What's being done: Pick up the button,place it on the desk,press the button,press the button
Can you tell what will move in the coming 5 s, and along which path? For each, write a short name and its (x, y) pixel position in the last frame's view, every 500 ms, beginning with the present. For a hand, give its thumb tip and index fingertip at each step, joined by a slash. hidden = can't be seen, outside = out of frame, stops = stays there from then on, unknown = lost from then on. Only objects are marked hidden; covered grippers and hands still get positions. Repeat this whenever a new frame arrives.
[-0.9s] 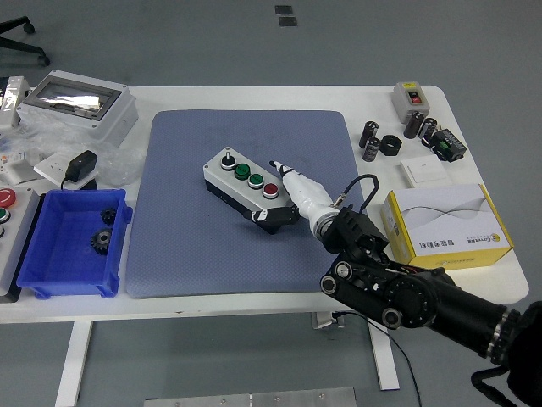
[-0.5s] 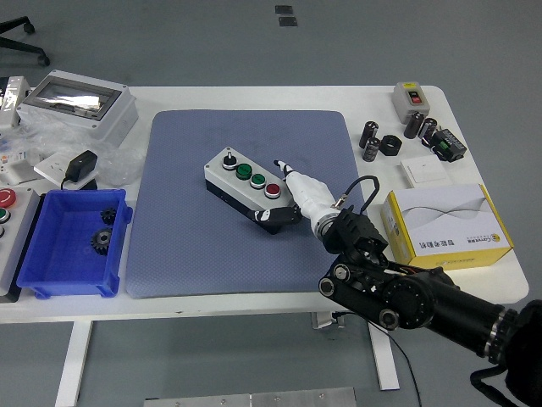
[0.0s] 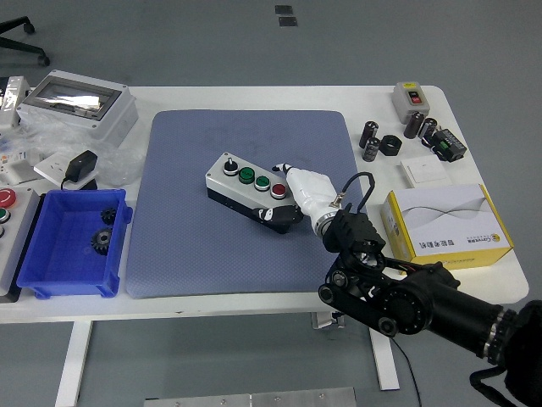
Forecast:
grey push-button control box: (254, 192) (250, 173) (223, 208) (240, 222) (239, 228) (242, 226) (243, 224) (242, 223) (247, 224) stops
white and black robot hand: (254, 212)/(274, 169) (252, 196)/(274, 153) (238, 229)/(241, 180) (254, 244)/(253, 196) (253, 248)/(252, 201) (256, 246)/(255, 198) (258, 244)/(251, 195) (260, 241)/(250, 194) (265, 241)/(253, 191) (271, 239)/(257, 186) (291, 231)/(275, 175)

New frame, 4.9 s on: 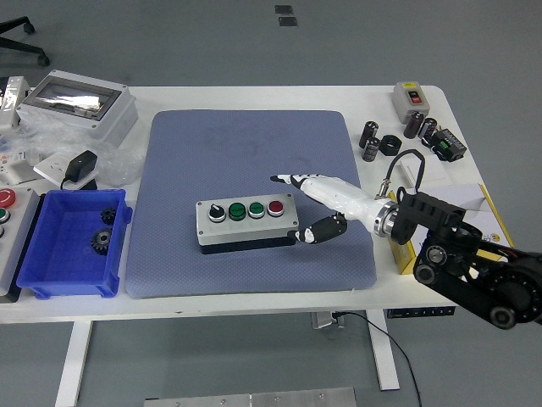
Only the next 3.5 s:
white and black robot hand: (288, 234)/(271, 178) (302, 221)/(289, 161) (283, 219)/(274, 181) (274, 217)/(255, 197) (276, 217)/(256, 205) (276, 215)/(252, 198) (308, 142)/(285, 113) (455, 142)/(457, 98)

